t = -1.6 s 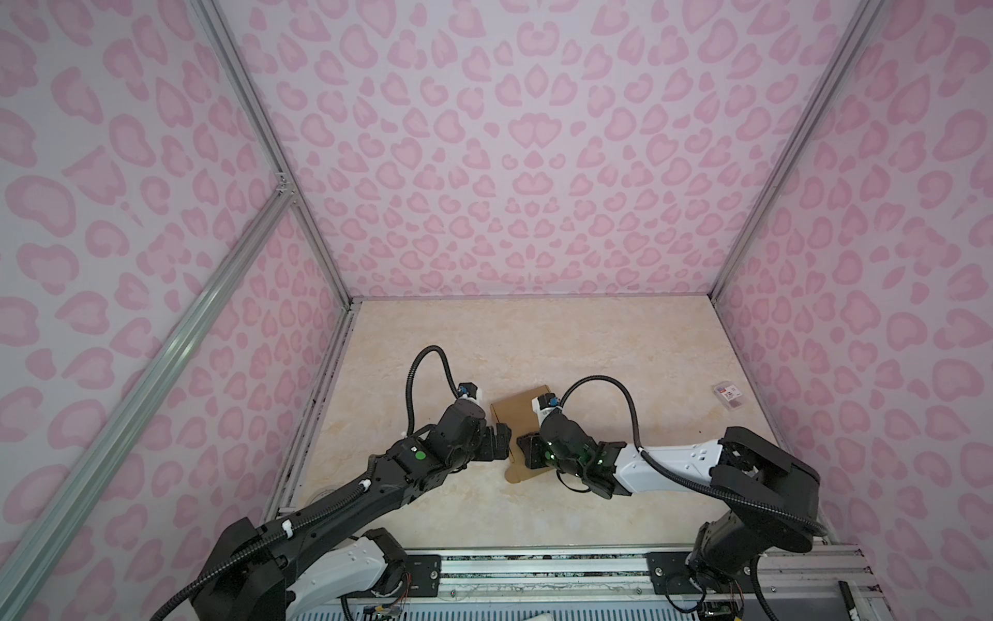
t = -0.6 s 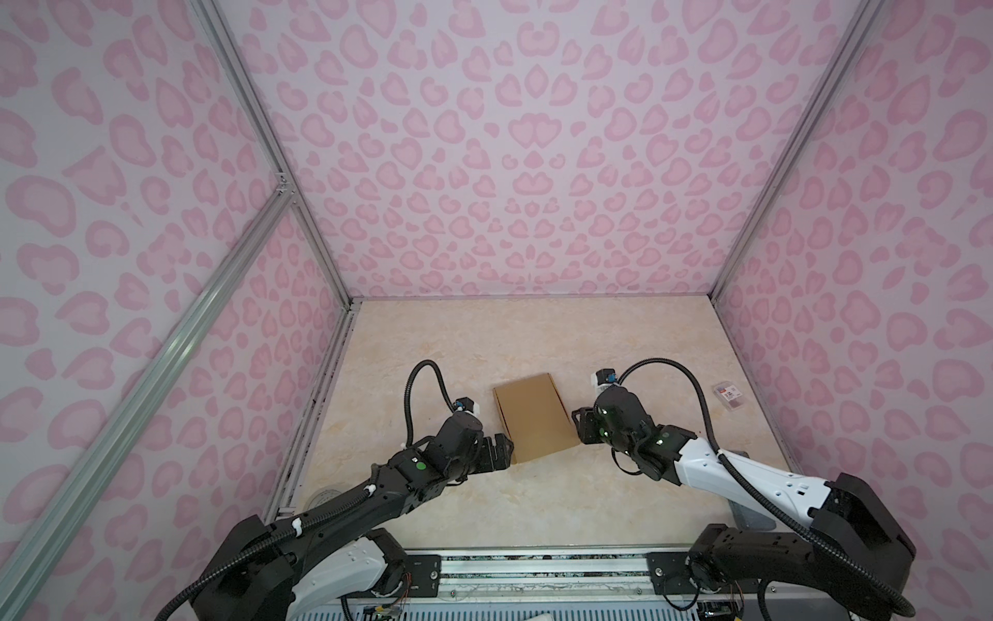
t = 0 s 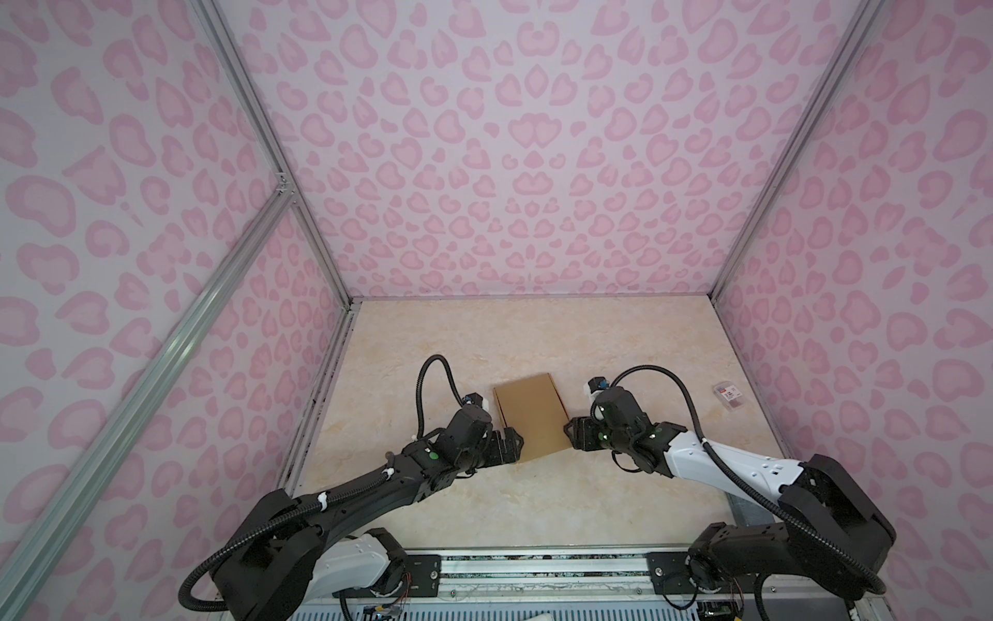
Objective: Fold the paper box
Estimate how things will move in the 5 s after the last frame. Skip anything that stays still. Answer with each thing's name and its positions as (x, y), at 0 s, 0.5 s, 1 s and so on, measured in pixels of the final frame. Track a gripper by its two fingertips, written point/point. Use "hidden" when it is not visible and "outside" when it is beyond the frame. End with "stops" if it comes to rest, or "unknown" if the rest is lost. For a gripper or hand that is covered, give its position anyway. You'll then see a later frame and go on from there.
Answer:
robot's right gripper: (565, 429)/(587, 427) (562, 433)/(583, 432) (557, 436)/(577, 436) (554, 437)/(573, 437) (552, 438)/(570, 438) stops

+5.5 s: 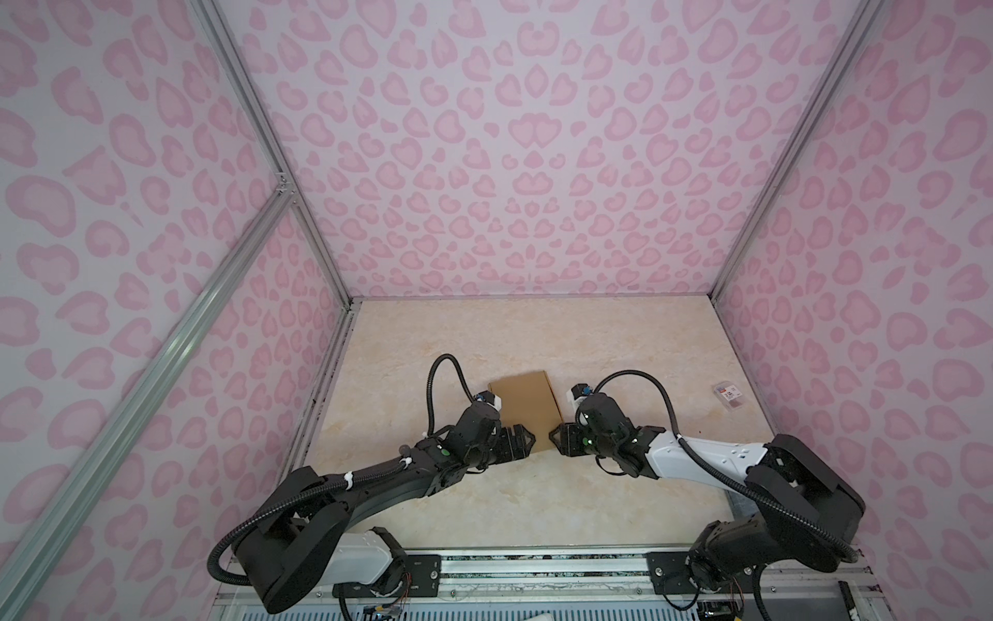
robot's left gripper: (505, 446)/(534, 439) (498, 437)/(529, 431) (486, 402)/(521, 398) (488, 383)/(523, 379) (493, 383)/(527, 381) (492, 385)/(525, 384) (494, 384)/(525, 383) (496, 383)/(527, 382) stops
robot's right gripper: (550, 436)/(566, 435) (553, 436)/(571, 434) (553, 432)/(571, 429) (544, 438)/(560, 434) (538, 440)/(553, 436) stops

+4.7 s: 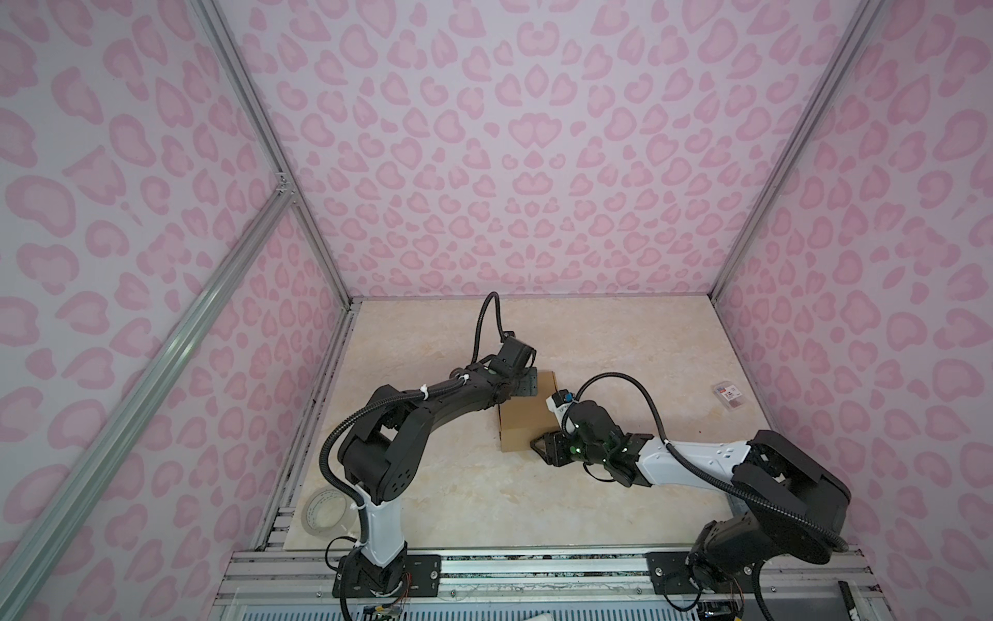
brown cardboard box: (529, 410) (529, 410) (531, 408) (531, 408) (532, 408) (534, 407) (539, 408) (542, 408) (543, 408) (547, 406) (552, 404)
robot's right gripper: (532, 444)/(546, 440) (532, 443)/(546, 439) (533, 444)/(547, 440) (533, 444)/(547, 440) (533, 442)/(548, 439) (533, 440)/(548, 436) (537, 440)/(551, 435) (550, 439)/(564, 435) (562, 439)/(576, 438) (560, 432)/(574, 431) (570, 425)/(584, 425)

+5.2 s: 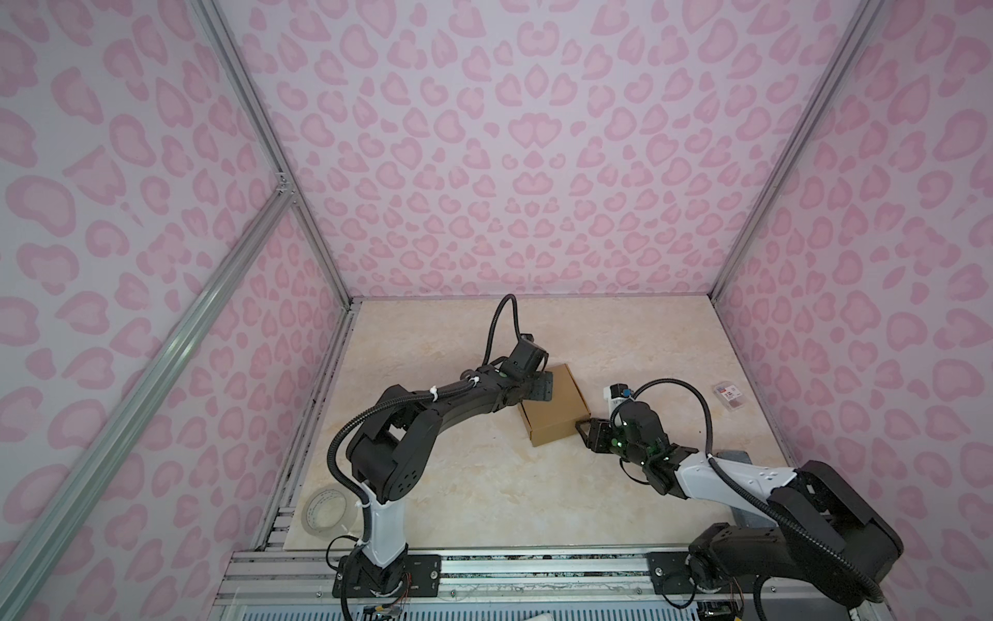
brown cardboard box: (554, 404) (554, 404) (562, 400) (566, 399) (566, 399) (568, 399) (571, 399) (571, 399) (571, 399) (580, 396) (582, 396)
robot's left gripper: (518, 385)/(549, 388) (518, 386)/(549, 389) (525, 387)/(555, 391) (529, 387)/(559, 392) (530, 387)/(559, 392) (532, 387)/(562, 392) (535, 387)/(564, 393) (535, 387)/(564, 393) (535, 387)/(565, 393) (542, 390)/(570, 398) (544, 390)/(575, 400)
robot's right gripper: (577, 424)/(591, 426) (587, 427)/(592, 429) (588, 422)/(592, 423) (584, 425)/(587, 426) (559, 437)/(562, 437) (552, 436)/(555, 437) (565, 431)/(567, 431) (610, 424)/(613, 426) (607, 427)/(609, 428) (606, 418)/(608, 419) (625, 414)/(627, 415)

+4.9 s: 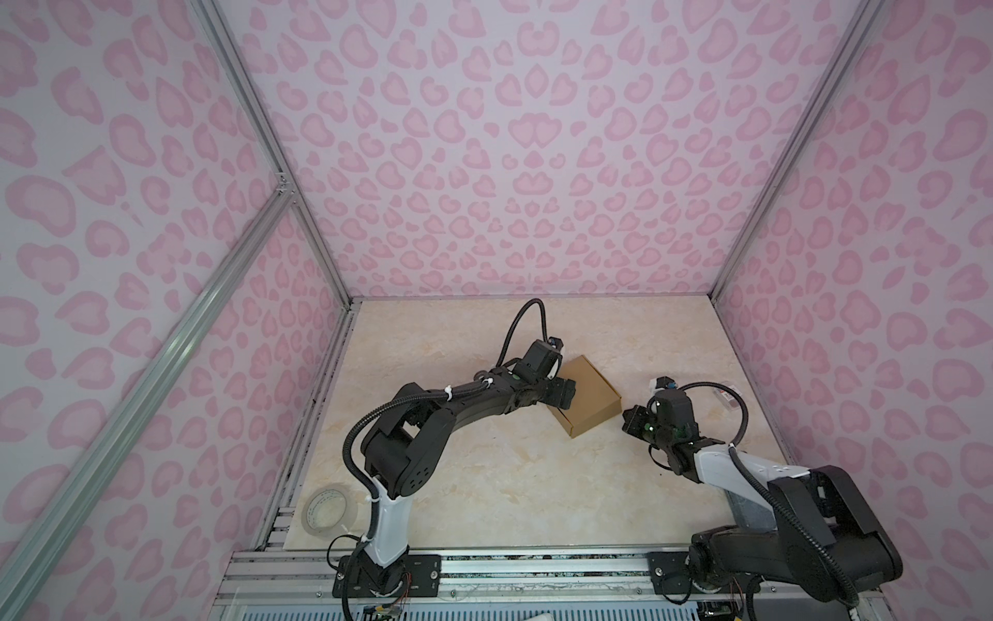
brown cardboard box: (582, 396) (577, 394) (566, 393) (562, 397) (561, 395) (560, 393) (561, 392) (567, 399) (564, 403) stops
robot's left gripper: (544, 390)/(573, 399) (543, 390)/(576, 401) (525, 393)/(561, 402) (516, 364)/(551, 371) (506, 372)/(541, 377) (512, 374)/(546, 379) (514, 374)/(548, 380) (521, 377)/(555, 382) (523, 378)/(557, 384) (529, 383)/(563, 387) (532, 386)/(565, 390)
robot's right gripper: (624, 413)/(626, 414) (622, 411)/(624, 412) (623, 406)/(625, 408) (614, 389)/(616, 390) (602, 383)/(603, 385) (595, 385)/(597, 386) (593, 391)/(594, 392) (598, 413)/(600, 413) (582, 431)/(583, 432) (570, 438)/(571, 438) (567, 446)/(568, 447)

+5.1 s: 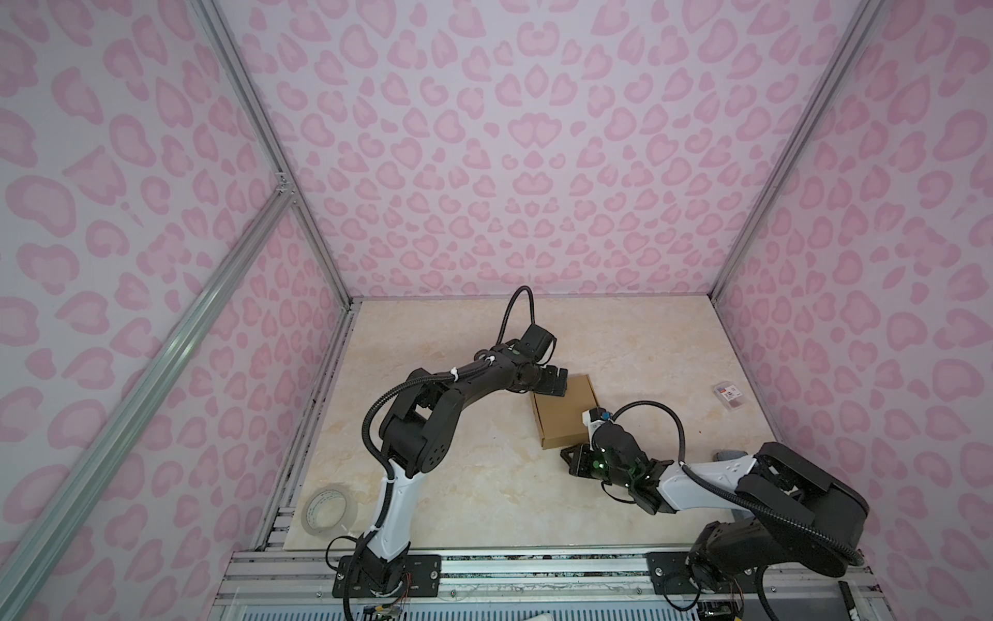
brown cardboard box: (566, 410) (566, 411) (565, 412) (564, 415) (560, 421) (560, 422) (561, 423) (564, 427) stops
robot's left gripper: (532, 386)/(565, 390) (532, 387)/(565, 391) (532, 390)/(565, 394) (533, 390)/(566, 395) (526, 394)/(560, 399) (525, 395)/(558, 399) (525, 397)/(558, 402) (527, 396)/(559, 405) (521, 382)/(555, 390) (478, 350)/(517, 354) (410, 368)/(451, 364)
robot's right gripper: (562, 453)/(563, 453) (543, 448)/(544, 448) (543, 446)/(544, 446) (541, 446)/(542, 446) (560, 442)/(561, 442) (593, 454)/(594, 454) (594, 452)/(594, 452) (596, 445)/(596, 446) (619, 416)/(623, 416) (640, 378)/(672, 387) (672, 373)/(712, 387)

